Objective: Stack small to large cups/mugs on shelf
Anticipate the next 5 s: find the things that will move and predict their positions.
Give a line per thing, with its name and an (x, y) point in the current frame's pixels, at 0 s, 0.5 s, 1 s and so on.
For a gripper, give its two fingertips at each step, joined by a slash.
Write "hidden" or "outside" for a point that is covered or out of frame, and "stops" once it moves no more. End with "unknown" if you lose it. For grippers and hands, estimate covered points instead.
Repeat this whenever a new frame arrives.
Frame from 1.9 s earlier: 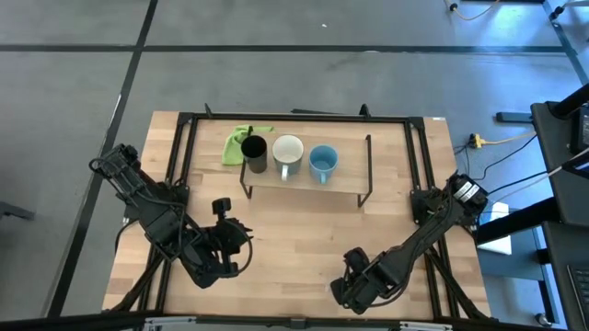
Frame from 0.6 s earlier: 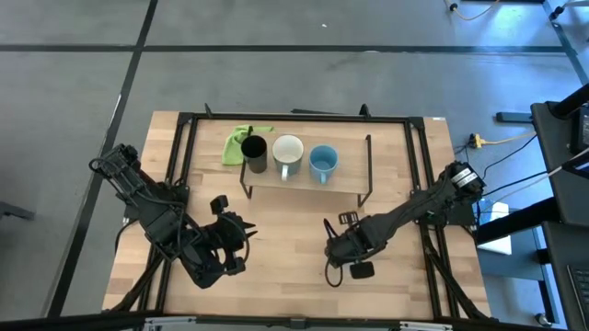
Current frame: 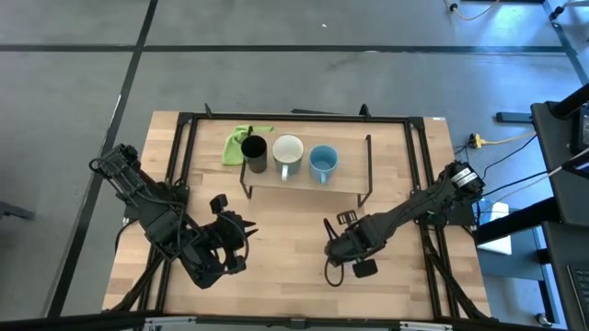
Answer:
robot's right gripper: (349, 246)/(349, 245) (350, 247)/(349, 245) (351, 248)/(349, 241) (348, 245)/(348, 238) (352, 255)/(356, 250) (362, 273)/(369, 270) (363, 259)/(371, 257) (369, 238)/(377, 237) (368, 251)/(374, 251) (362, 260)/(369, 260) (363, 259)/(369, 259)

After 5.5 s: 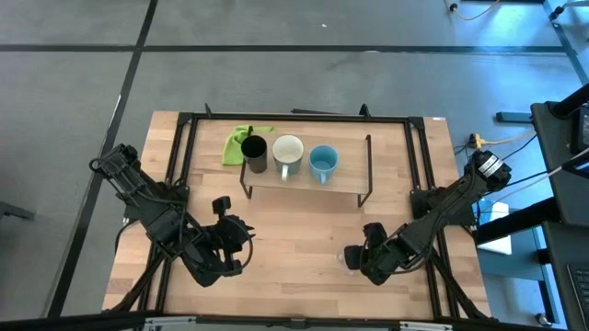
clear plastic mug: (350, 259) (349, 259) (348, 258) (348, 258) (348, 258) hidden hidden (323, 266) (312, 292) (310, 299) (311, 299)
robot's left gripper: (254, 229)/(255, 234) (254, 229)/(255, 234) (254, 229)/(255, 234) (254, 228)/(255, 233) (254, 228)/(255, 233) (254, 228)/(254, 233) (254, 228)/(254, 233) (252, 233)/(253, 237) (252, 236)/(253, 241) (263, 251)/(264, 255) (271, 269)/(271, 273)
robot's right gripper: (357, 259)/(364, 259) (357, 259)/(363, 258) (354, 257)/(360, 256) (356, 257)/(359, 256) (357, 257)/(359, 256) (361, 234)/(363, 233) (364, 200)/(366, 200) (365, 193)/(366, 193) (343, 228)/(345, 227) (332, 271)/(337, 269) (326, 308)/(331, 306)

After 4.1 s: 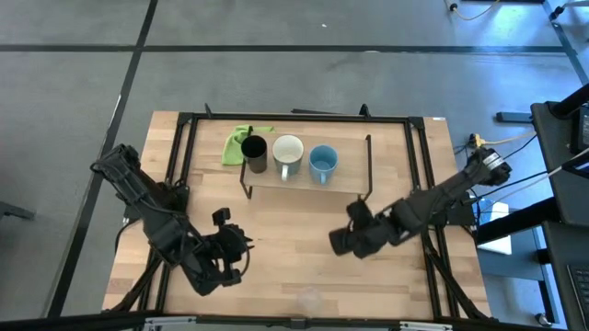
clear plastic mug: (309, 299) (310, 299) (311, 300) (312, 299) (311, 297) (312, 292) (309, 274) (306, 255) (304, 234) (304, 219) (309, 223)
robot's left gripper: (253, 240)/(254, 245) (266, 253)/(266, 257) (270, 271)/(270, 275) (270, 273)/(270, 278) (272, 271)/(271, 275) (272, 268)/(272, 272) (270, 265)/(270, 269) (271, 261)/(272, 265) (271, 258)/(271, 262) (280, 242)/(280, 246) (277, 215)/(279, 219)
robot's right gripper: (339, 241)/(343, 239) (330, 280)/(335, 278) (324, 308)/(329, 306) (318, 301)/(323, 300) (319, 295)/(322, 294) (316, 290)/(317, 290) (318, 273)/(319, 273) (311, 254)/(311, 254) (310, 235)/(310, 235) (316, 217)/(316, 217) (321, 220)/(320, 220)

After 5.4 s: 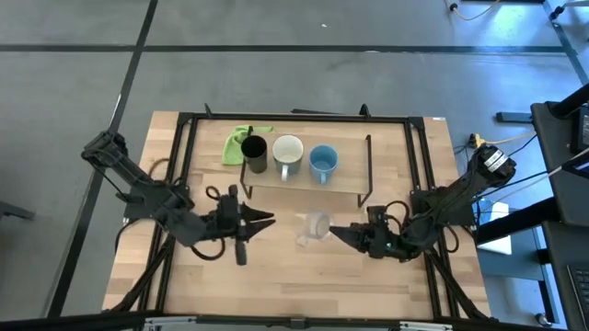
clear plastic mug: (314, 227) (316, 239) (318, 242) (317, 240) (315, 238) (312, 235) (309, 234) (307, 234) (306, 234) (301, 238) (295, 243)
robot's left gripper: (275, 216)/(276, 220) (282, 239)/(280, 243) (282, 237)/(279, 240) (291, 238)/(288, 241) (293, 235)/(290, 237) (295, 235)/(293, 237) (295, 236)/(293, 238) (293, 239)/(293, 239) (293, 238)/(293, 238) (291, 240)/(291, 240) (290, 241)/(290, 241)
robot's right gripper: (330, 228)/(329, 228) (335, 244)/(335, 243) (338, 246)/(338, 246) (336, 243)/(336, 243) (336, 242)/(335, 242) (329, 236)/(329, 236) (327, 236)/(327, 236) (326, 238)/(325, 237) (327, 239)/(325, 238) (323, 247)/(322, 246) (322, 265)/(322, 264)

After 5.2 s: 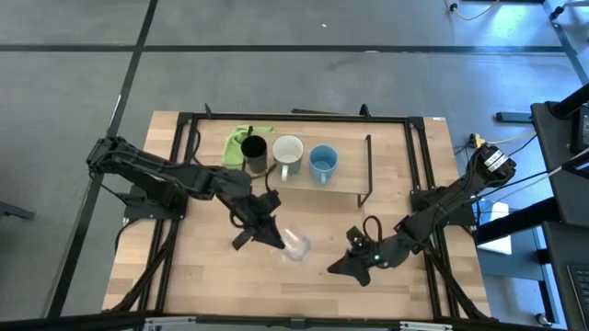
clear plastic mug: (293, 245) (260, 252) (217, 230) hidden hidden hidden hidden (252, 270) stops
robot's left gripper: (285, 248)/(285, 248) (255, 255)/(255, 255) (206, 245)/(206, 245) (230, 263)/(230, 263) (238, 272)/(238, 272) (246, 273)/(246, 273) (257, 269)/(257, 269) (256, 273)/(256, 273) (260, 269)/(260, 269) stops
robot's right gripper: (327, 271)/(327, 270) (331, 272)/(331, 272) (331, 272)/(332, 271) (329, 271)/(329, 270) (324, 268)/(324, 267) (323, 265)/(323, 264) (319, 253)/(319, 252) stops

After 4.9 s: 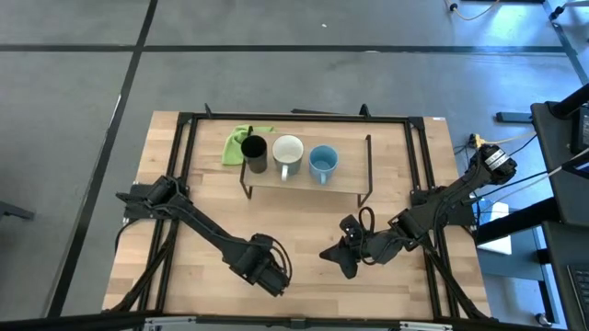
robot's left gripper: (257, 267)/(258, 267) (260, 271)/(260, 271) (262, 269)/(266, 272) (254, 256)/(259, 259) (234, 271)/(234, 271) (241, 274)/(241, 274) (233, 275)/(233, 275) (209, 287)/(209, 287) (216, 280)/(216, 280) (226, 271)/(226, 271) (241, 270)/(241, 270)

